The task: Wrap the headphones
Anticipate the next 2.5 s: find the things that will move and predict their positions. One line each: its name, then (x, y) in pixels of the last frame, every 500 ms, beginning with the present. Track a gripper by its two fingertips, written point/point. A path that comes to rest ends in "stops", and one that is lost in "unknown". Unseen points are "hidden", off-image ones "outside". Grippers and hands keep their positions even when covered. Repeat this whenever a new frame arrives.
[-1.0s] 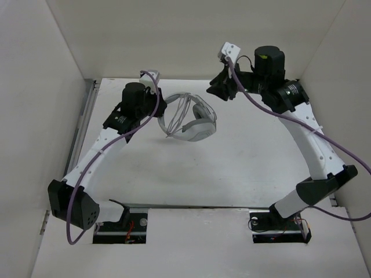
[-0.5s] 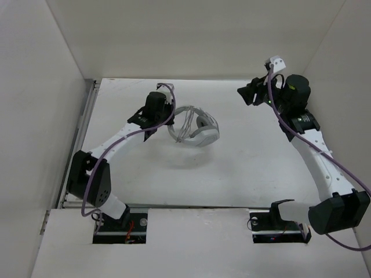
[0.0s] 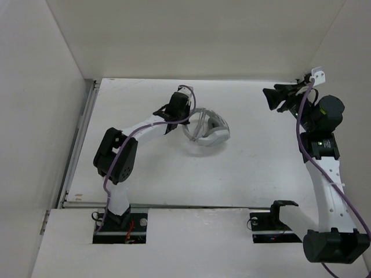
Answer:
robot's left gripper: (184, 117)/(187, 117) (185, 112)/(190, 113) (159, 97)/(173, 99) (78, 101)/(106, 99) (59, 135)/(86, 128) (54, 145)/(78, 134)
robot's right gripper: (263, 88)/(274, 84) (271, 92)/(281, 89) (281, 98)/(294, 95) (298, 121)/(309, 121) (300, 127)/(322, 128) (326, 127)/(348, 135)

